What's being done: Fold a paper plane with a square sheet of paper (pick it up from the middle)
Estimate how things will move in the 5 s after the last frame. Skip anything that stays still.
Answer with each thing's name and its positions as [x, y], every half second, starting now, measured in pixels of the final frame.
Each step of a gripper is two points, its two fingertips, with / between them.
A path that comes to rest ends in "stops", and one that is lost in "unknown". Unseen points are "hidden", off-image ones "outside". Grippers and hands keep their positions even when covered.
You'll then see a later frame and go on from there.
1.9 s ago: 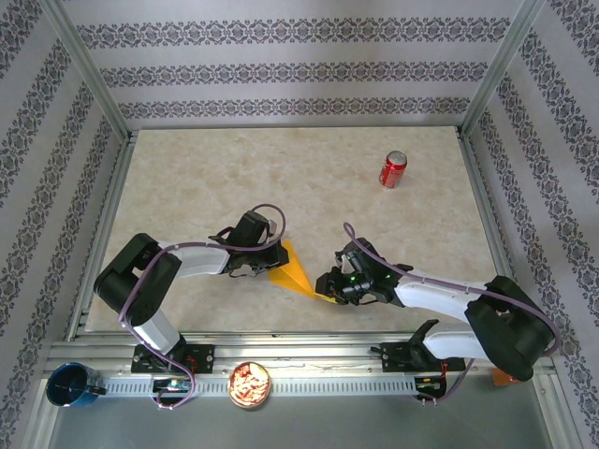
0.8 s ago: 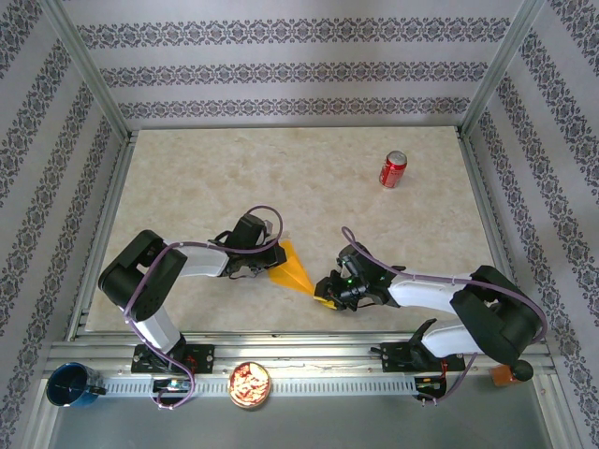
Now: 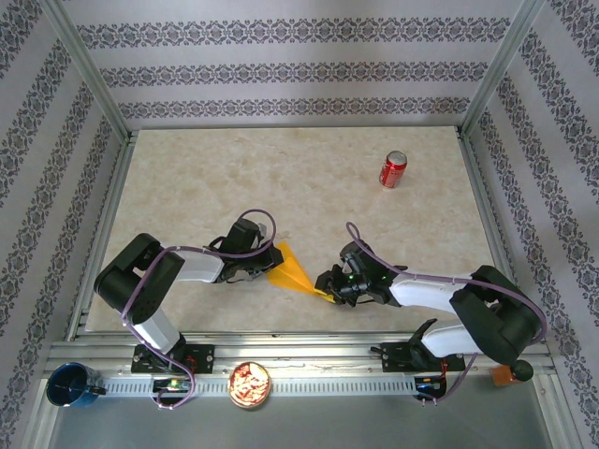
orange folded paper: [290, 273] [290, 273] [290, 273] [290, 273] [290, 273] [290, 271] [289, 265] [295, 263] [300, 262] stops
robot's left gripper: [282, 260]/[282, 260] [281, 260]/[281, 260] [281, 260]/[281, 260] [281, 260]/[281, 260] [281, 260]/[281, 260] [281, 260]/[281, 260] [275, 247]/[282, 243] [257, 251]/[265, 247] [236, 250]/[245, 246] [224, 253]/[233, 248] [241, 256]/[246, 253]
robot's right gripper: [315, 288]/[320, 293] [317, 291]/[323, 295] [317, 293]/[321, 296] [316, 293]/[320, 296] [311, 288]/[315, 291] [309, 284]/[312, 287] [311, 275]/[311, 276] [343, 249]/[344, 249] [353, 242]/[354, 242] [309, 285]/[313, 279] [305, 271]/[306, 271]

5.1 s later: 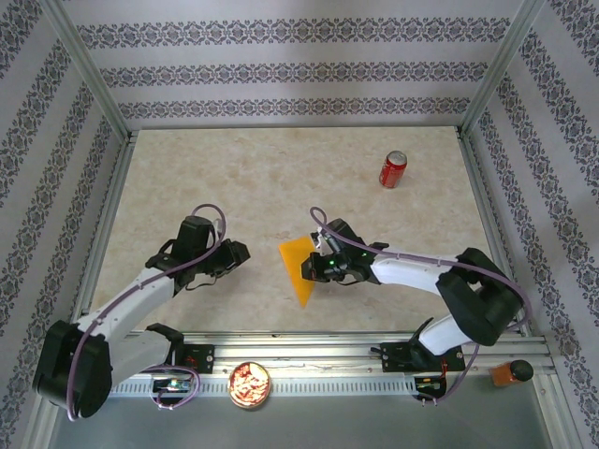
orange folded paper: [300, 264] [301, 265] [302, 266] [302, 266] [302, 266] [302, 266] [302, 265] [308, 261] [315, 256] stops
robot's left gripper: [245, 258]/[250, 255] [278, 250]/[280, 249] [291, 255]/[291, 255] [289, 257]/[289, 257] [289, 257]/[289, 257] [289, 257]/[289, 257] [291, 257]/[291, 257] [290, 257]/[293, 255] [294, 253]/[304, 253] [301, 271]/[313, 278] [302, 271]/[314, 279]
robot's right gripper: [302, 274]/[302, 274] [299, 283]/[300, 283] [297, 281]/[300, 282] [320, 264]/[327, 269] [319, 267]/[325, 272] [314, 262]/[319, 266] [307, 250]/[311, 253] [308, 250]/[309, 250] [325, 244]/[325, 244] stops

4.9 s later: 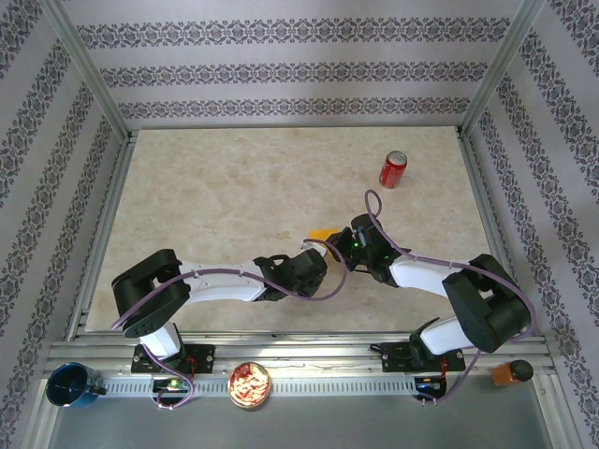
orange folded paper: [317, 255] [318, 254] [317, 254] [318, 254] [320, 255] [324, 256] [328, 256] stops
robot's left gripper: [302, 271]/[314, 279] [299, 269]/[310, 276] [300, 271]/[305, 275] [302, 272]/[303, 273] [306, 276]/[306, 277] [317, 276]/[317, 276] [323, 278]/[323, 278] [328, 277]/[328, 277] stops
robot's right gripper: [325, 243]/[325, 244] [324, 242]/[325, 243] [323, 240]/[324, 241] [324, 241]/[326, 245] [350, 237]/[357, 244] [344, 253]/[350, 259] [332, 258]/[334, 259] [330, 254]/[331, 255] [331, 249]/[332, 250] [335, 251]/[336, 251] [333, 254]/[334, 254]

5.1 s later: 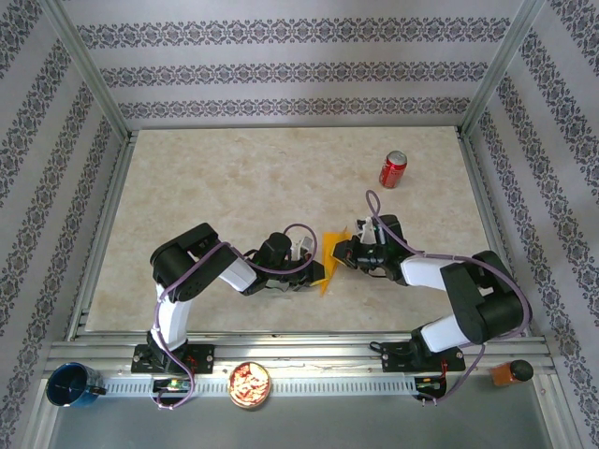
robot's left gripper: [328, 276]/[328, 276] [329, 275]/[329, 275] [328, 275]/[328, 275] [328, 276]/[328, 275] [328, 276]/[328, 276] [325, 278]/[327, 277] [325, 280]/[326, 279] [324, 283]/[324, 283] [324, 286]/[324, 286] [323, 290]/[324, 290] [323, 294]/[323, 294]

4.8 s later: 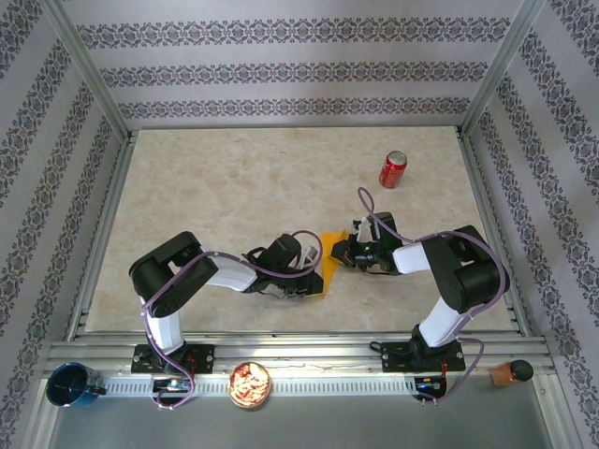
robot's left gripper: [323, 292]/[324, 292] [317, 301]/[320, 300] [334, 273]/[335, 272] [337, 274]/[337, 274] [334, 276]/[335, 276] [329, 284]/[330, 284] [322, 300]/[322, 300] [325, 282]/[325, 282] [332, 261]/[332, 261] [331, 264]/[331, 264] [328, 269]/[328, 269]

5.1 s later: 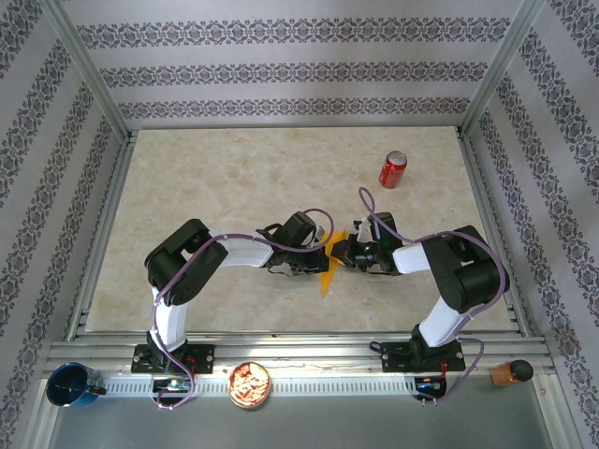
orange folded paper: [330, 257] [328, 260] [325, 264] [325, 264] [325, 264] [323, 264] [319, 266] stops
robot's left gripper: [327, 270]/[328, 270] [323, 274]/[323, 274] [321, 276]/[321, 276] [321, 276]/[321, 276] [320, 277]/[320, 277] [317, 279]/[317, 279] [314, 281]/[315, 281] [328, 278]/[328, 278] [333, 275]/[333, 275] [321, 285]/[321, 285] [311, 299]/[311, 299]
robot's right gripper: [328, 254]/[329, 255] [337, 251]/[338, 251] [327, 258]/[327, 258] [331, 254]/[331, 255] [342, 241]/[342, 241] [347, 229]/[347, 230] [331, 255]/[331, 255] stops

